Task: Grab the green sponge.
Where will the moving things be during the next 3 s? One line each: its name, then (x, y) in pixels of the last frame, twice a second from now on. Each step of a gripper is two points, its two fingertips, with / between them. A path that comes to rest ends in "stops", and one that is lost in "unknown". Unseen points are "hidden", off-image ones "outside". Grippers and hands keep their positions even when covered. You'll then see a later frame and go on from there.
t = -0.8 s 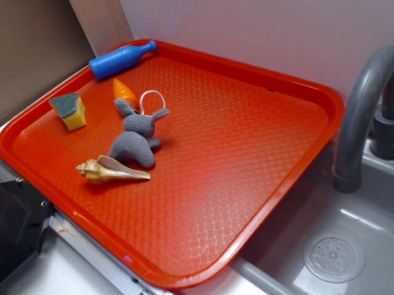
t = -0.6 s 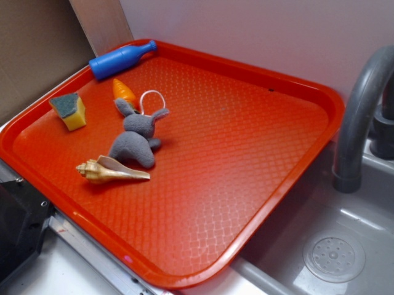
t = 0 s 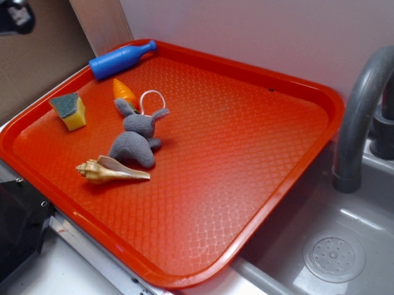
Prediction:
green and yellow sponge: (69, 111) (69, 111) (69, 111) (69, 111) (77, 107) (76, 105) (69, 81)
orange toy carrot: (127, 98) (127, 98) (127, 98) (127, 98) (150, 82) (176, 64) (180, 59)
robot's right gripper: outside/(19, 22) (9, 55)/(56, 36) (39, 77)/(81, 60) (53, 101)/(95, 89) (64, 112)/(104, 103) (73, 111)/(99, 106) (71, 84)/(97, 83)

